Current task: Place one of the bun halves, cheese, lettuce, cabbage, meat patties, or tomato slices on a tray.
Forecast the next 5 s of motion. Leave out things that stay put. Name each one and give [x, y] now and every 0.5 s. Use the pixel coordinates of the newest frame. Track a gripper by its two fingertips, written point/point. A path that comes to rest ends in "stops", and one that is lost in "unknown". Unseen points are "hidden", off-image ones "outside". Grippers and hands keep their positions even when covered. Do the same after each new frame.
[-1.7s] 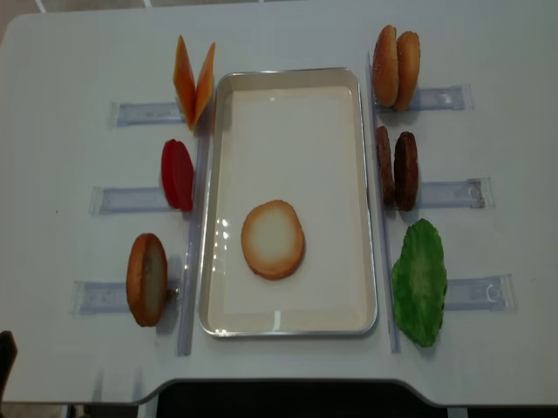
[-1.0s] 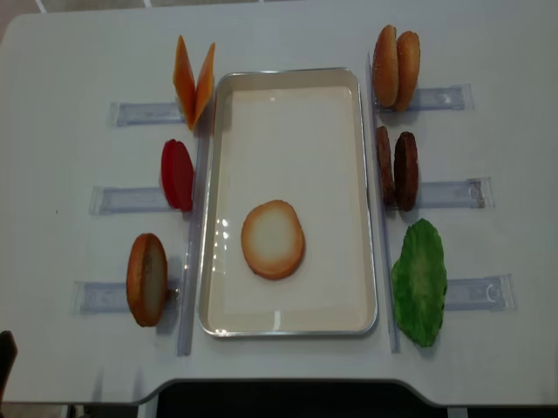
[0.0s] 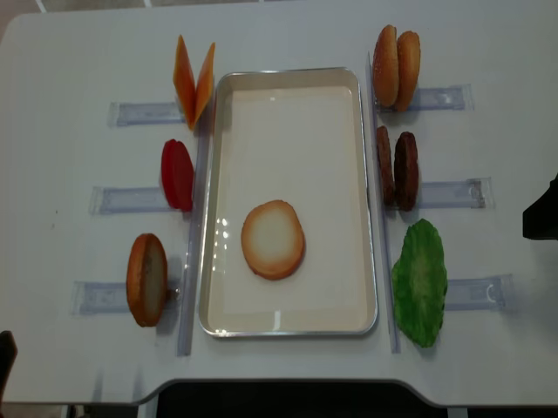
green lettuce leaf: [422, 282] [422, 282] [422, 282] [422, 282] [422, 282] [422, 282] [422, 282] [422, 282] [422, 282] [423, 283] [429, 259]
right black gripper: [524, 233]/[527, 238] [503, 243]/[506, 247] [473, 263]/[477, 267] [436, 275]/[441, 279] [416, 262]/[423, 266] [407, 256]/[419, 267] [402, 254]/[420, 269] [403, 249]/[427, 268] [408, 250]/[432, 268] [415, 253]/[435, 268] [425, 235]/[443, 248]

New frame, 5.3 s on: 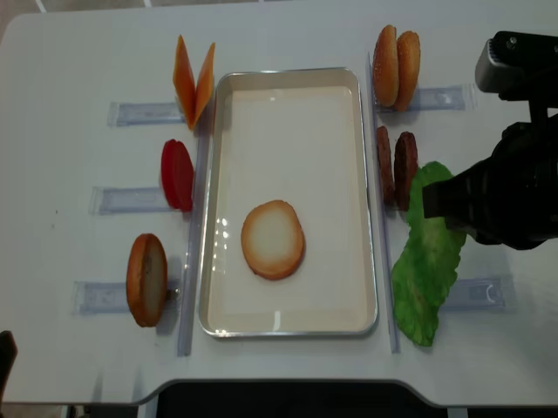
green lettuce leaf: [435, 234] [340, 242] [284, 241] [251, 243] [245, 231] [249, 224] [251, 229] [253, 229] [259, 225] [262, 228] [268, 230]
right black gripper: [432, 214]/[450, 226] [358, 228]/[367, 235] [299, 223]/[308, 230] [265, 224]/[273, 231] [258, 215]/[265, 221] [261, 209]/[268, 215] [261, 214]/[268, 219] [263, 215]/[270, 220] [269, 210]/[276, 215] [273, 213]/[280, 218] [284, 216]/[293, 220]

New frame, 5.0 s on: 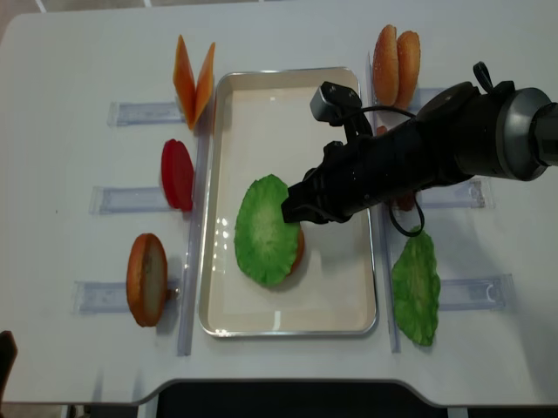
right black gripper: [284, 216]/[293, 220] [289, 217]/[302, 221] [287, 191]/[318, 201] outside outside outside outside outside outside outside outside

